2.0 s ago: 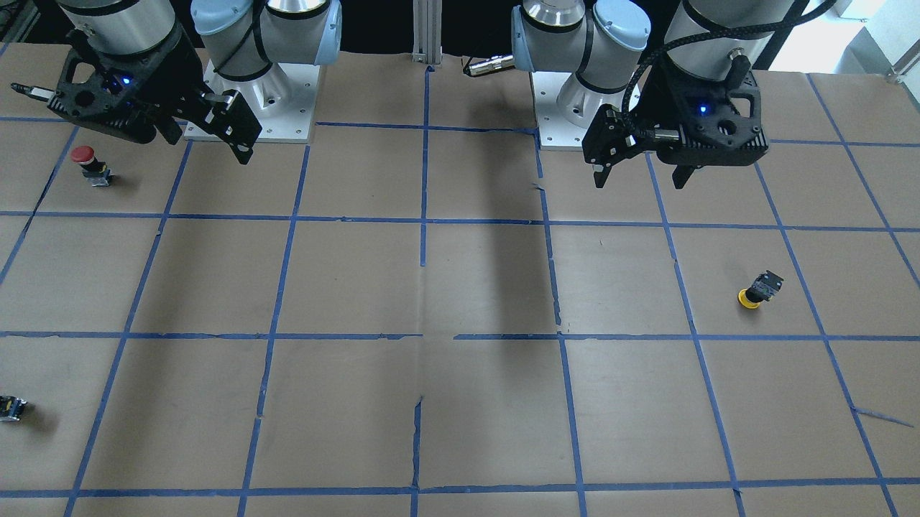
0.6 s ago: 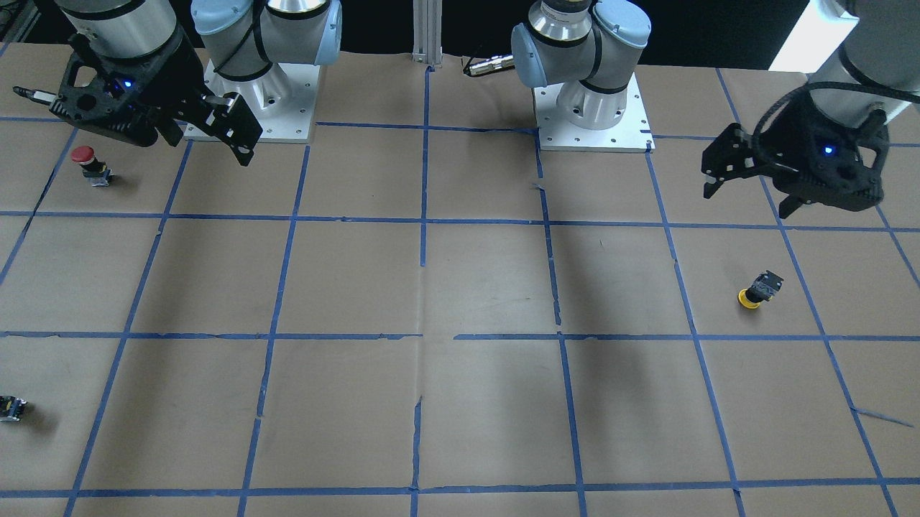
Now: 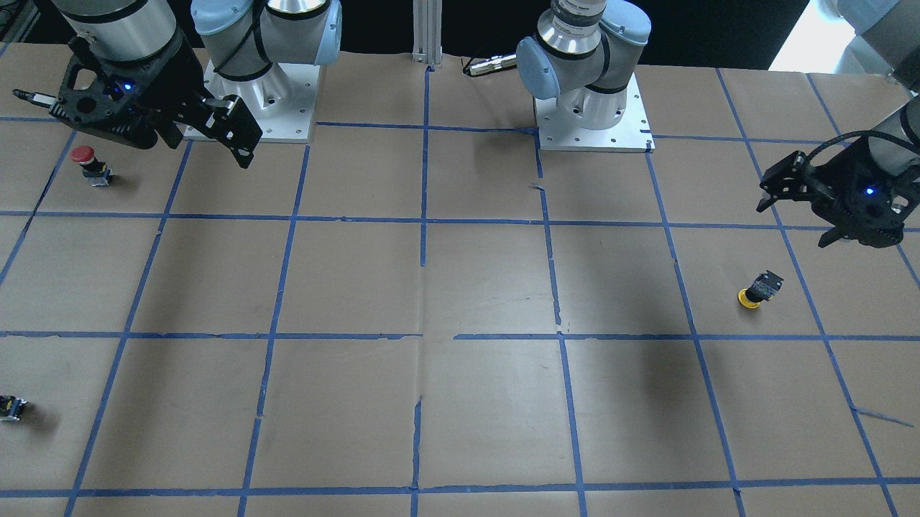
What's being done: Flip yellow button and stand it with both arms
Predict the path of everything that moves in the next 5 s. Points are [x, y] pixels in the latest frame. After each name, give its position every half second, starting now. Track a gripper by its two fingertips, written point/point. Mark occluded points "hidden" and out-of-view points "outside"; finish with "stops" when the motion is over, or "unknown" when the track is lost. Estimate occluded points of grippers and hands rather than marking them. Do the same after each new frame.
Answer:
yellow push button: [760, 290] [760, 290] [760, 290] [760, 290] [760, 290] [760, 290] [760, 290] [761, 290] [761, 292] [748, 289] [593, 252]
robot's left gripper: [814, 238]/[757, 208] [824, 266]/[770, 235] [815, 280]/[765, 251] [808, 293]/[759, 264] [800, 300]/[754, 269] [788, 298]/[743, 267] [786, 300]/[743, 270] [780, 298]/[750, 277] [781, 298]/[762, 284] [755, 294]/[734, 278] [620, 273]/[599, 256]
robot's right gripper: [245, 165]/[180, 147] [244, 166]/[179, 147] [239, 165]/[175, 145] [241, 166]/[177, 146] [241, 167]/[177, 147] [242, 169]/[179, 149] [246, 171]/[186, 149] [246, 171]/[186, 150] [247, 172]/[187, 150] [251, 175]/[198, 150] [274, 178]/[249, 149]

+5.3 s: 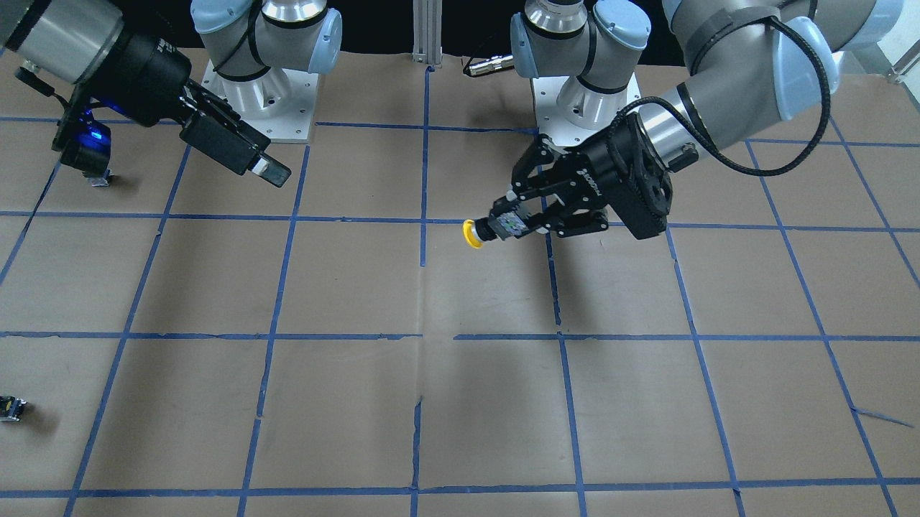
yellow push button: [497, 228] [435, 166] [390, 118] [382, 99] [381, 96] [382, 94] [382, 91] [382, 87] [382, 84] [324, 126] [258, 174]
robot's left gripper: [527, 239]/[508, 220] [431, 164]/[416, 139] [401, 115]/[391, 85] [399, 112]/[390, 80] [398, 110]/[389, 78] [398, 107]/[389, 75] [398, 106]/[389, 74] [397, 105]/[389, 73] [407, 118]/[392, 65] [427, 140]/[403, 76] [475, 195]/[433, 156]
robot's right gripper: [287, 180]/[270, 150] [315, 180]/[305, 151] [324, 171]/[323, 138] [329, 138]/[332, 112] [344, 104]/[345, 82] [360, 99]/[359, 77] [366, 99]/[365, 82] [368, 98]/[367, 87] [368, 95]/[368, 84] [320, 128]/[324, 116] [242, 183]/[240, 172]

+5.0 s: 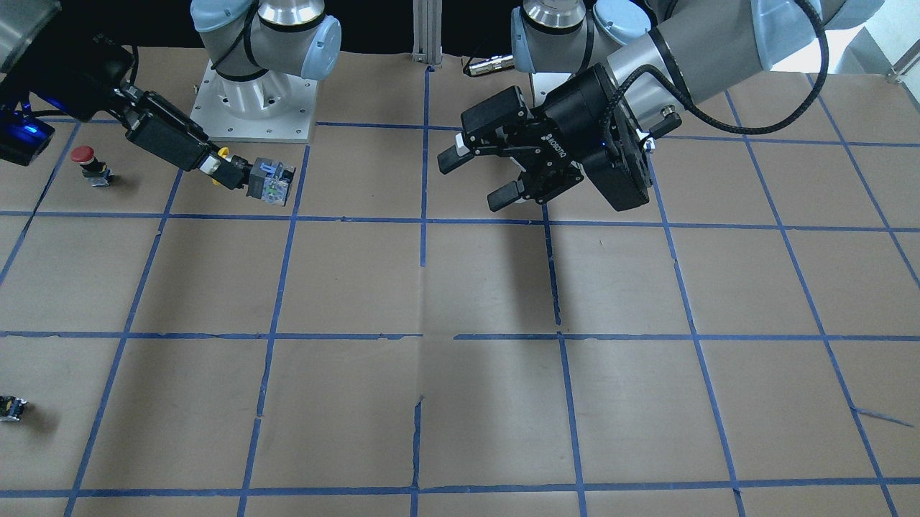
yellow push button: [254, 177] [219, 206] [157, 232] [101, 253] [69, 271] [37, 290] [43, 285] [49, 280] stops
robot's left gripper: [479, 198]/[435, 161] [530, 228]/[475, 212] [590, 230]/[529, 228] [640, 207]/[572, 208] [646, 206]/[577, 206] [646, 207]/[577, 205] [645, 207]/[576, 205] [646, 207]/[577, 206] [647, 206]/[578, 205] [649, 200]/[579, 193] [654, 188]/[583, 178]
robot's right gripper: [239, 185]/[236, 174] [202, 222]/[189, 210] [150, 234]/[133, 220] [68, 272]/[49, 254] [17, 296]/[1, 276] [29, 295]/[14, 276] [40, 285]/[25, 266] [44, 285]/[29, 266] [43, 283]/[28, 264] [42, 284]/[19, 254] [37, 290]/[5, 247]

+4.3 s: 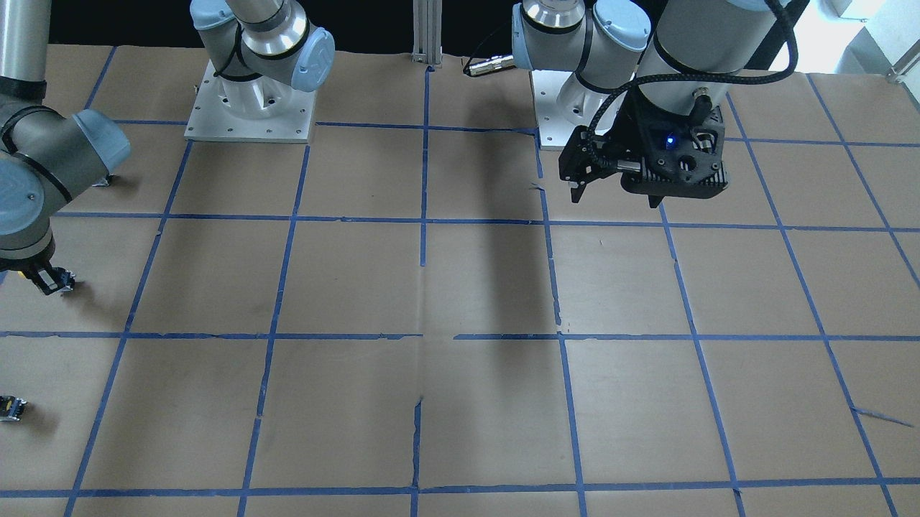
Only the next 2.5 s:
robot's left gripper: [647, 204]/[578, 201] [654, 191]/[583, 181] stops
robot's right gripper: [42, 283]/[23, 259] [40, 285]/[12, 248] [44, 292]/[8, 250] [70, 282]/[21, 246] [184, 228]/[116, 206] [245, 164]/[174, 150]

